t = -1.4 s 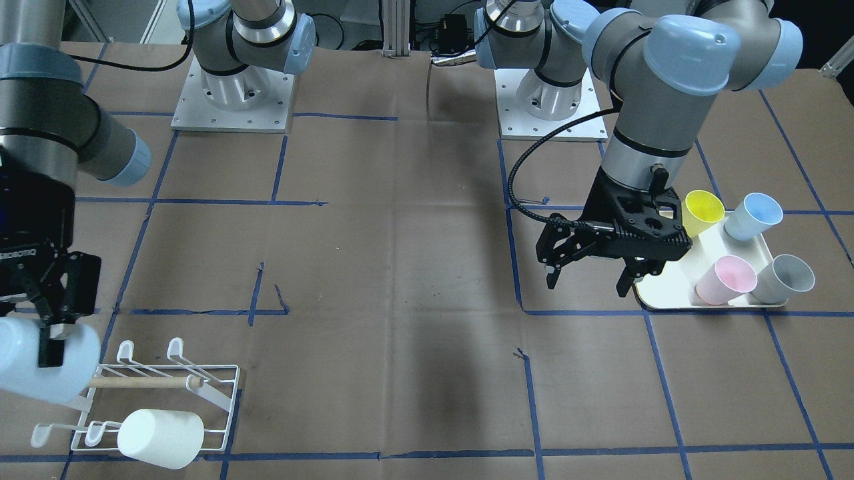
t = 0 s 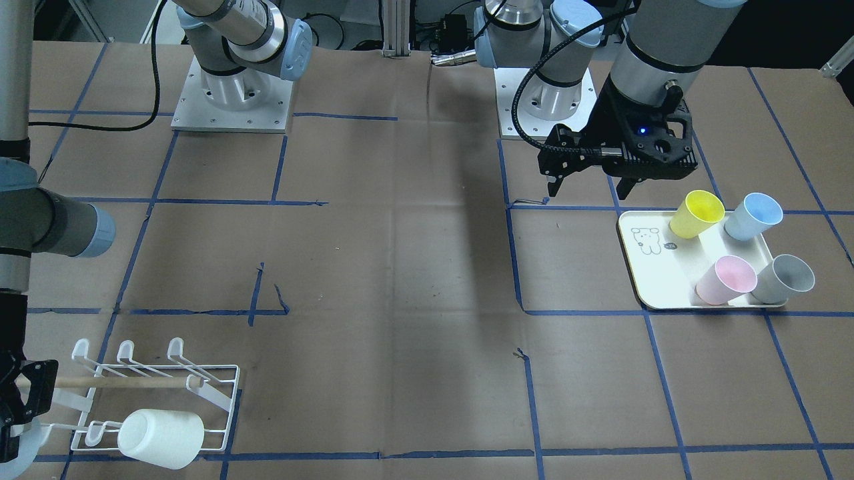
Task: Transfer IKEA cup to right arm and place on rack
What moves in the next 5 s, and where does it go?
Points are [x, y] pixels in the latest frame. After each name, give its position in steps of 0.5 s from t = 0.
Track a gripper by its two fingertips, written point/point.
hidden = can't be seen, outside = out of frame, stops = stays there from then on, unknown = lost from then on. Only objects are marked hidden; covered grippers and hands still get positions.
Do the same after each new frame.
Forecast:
pale blue cup: [3, 447] [31, 444] [60, 442] stops
robot's right gripper: [2, 461]/outside [33, 454]/outside [50, 443]/outside [51, 435]/outside [28, 428]/outside [28, 363]/outside [126, 270]/[57, 281] [208, 207]/[145, 215] [268, 185]/[205, 192] [273, 175]/[208, 182] [265, 171]/[200, 177]

